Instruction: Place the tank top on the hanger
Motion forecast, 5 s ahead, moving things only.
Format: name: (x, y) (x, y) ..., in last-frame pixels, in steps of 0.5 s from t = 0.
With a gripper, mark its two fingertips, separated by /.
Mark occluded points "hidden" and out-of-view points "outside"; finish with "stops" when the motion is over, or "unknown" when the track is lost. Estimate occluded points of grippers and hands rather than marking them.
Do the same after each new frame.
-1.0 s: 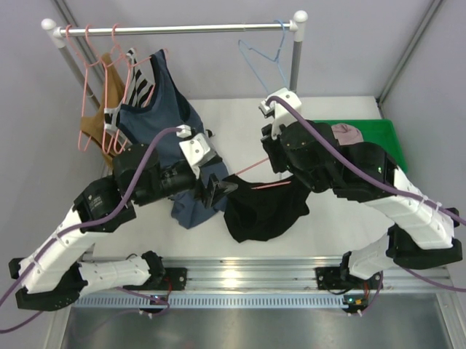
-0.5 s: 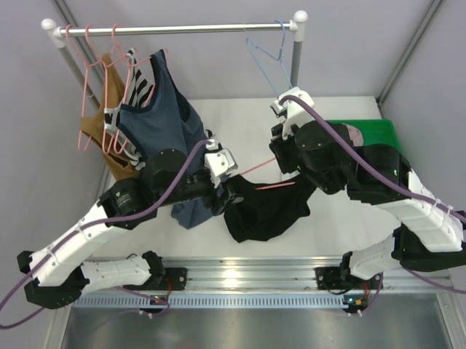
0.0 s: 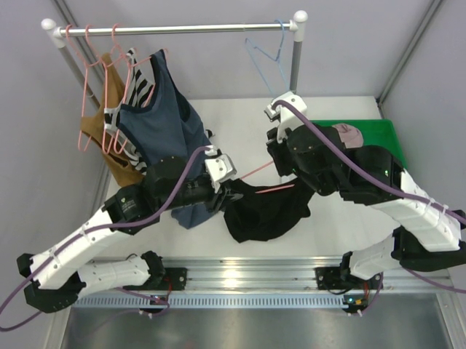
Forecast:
black tank top: (267, 208) (267, 209) (267, 210) (267, 211) (265, 211) (262, 210) (255, 205) (222, 178) (218, 174) (215, 169) (211, 153)
pink wire hanger: (279, 169) (277, 170) (270, 173) (264, 175) (258, 176) (250, 175) (236, 169) (193, 127) (195, 115) (194, 102) (180, 82)
robot's left gripper: (238, 186)/(242, 194) (242, 192)/(243, 193) (241, 199)/(241, 200) (237, 205)/(238, 205) (233, 207)/(233, 207) (230, 206)/(231, 206) (220, 203)/(220, 203) (183, 171)/(184, 171) (180, 146)/(181, 146) (184, 142)/(184, 142) (177, 123)/(178, 123)
robot's right gripper: (270, 147)/(273, 145) (269, 147)/(272, 145) (263, 151)/(270, 147) (252, 155)/(277, 140) (246, 158)/(278, 140) (250, 165)/(280, 145) (258, 160)/(290, 141) (266, 154)/(299, 136) (267, 152)/(301, 135) (267, 151)/(301, 135) (265, 156)/(298, 139)

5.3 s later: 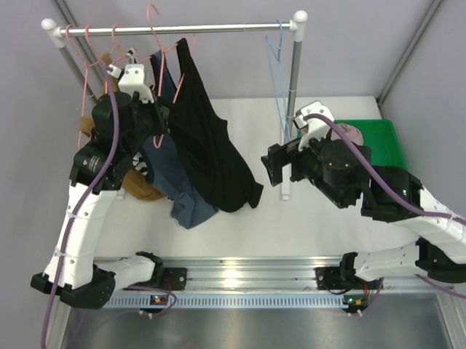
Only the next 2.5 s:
black tank top: (208, 142) (201, 145) stops
pink wire hanger: (168, 70) (164, 76) (163, 84) stops
robot's left gripper: (165, 110)/(166, 110) (166, 117)/(167, 117) (159, 119)/(167, 118) (144, 104)/(160, 104) (191, 123)/(202, 125) (203, 177)/(213, 180)
robot's right gripper: (263, 156)/(296, 139) (256, 163)/(288, 146) (257, 164)/(289, 147) (266, 159)/(299, 145) (295, 167)/(327, 159) (311, 183)/(340, 181)

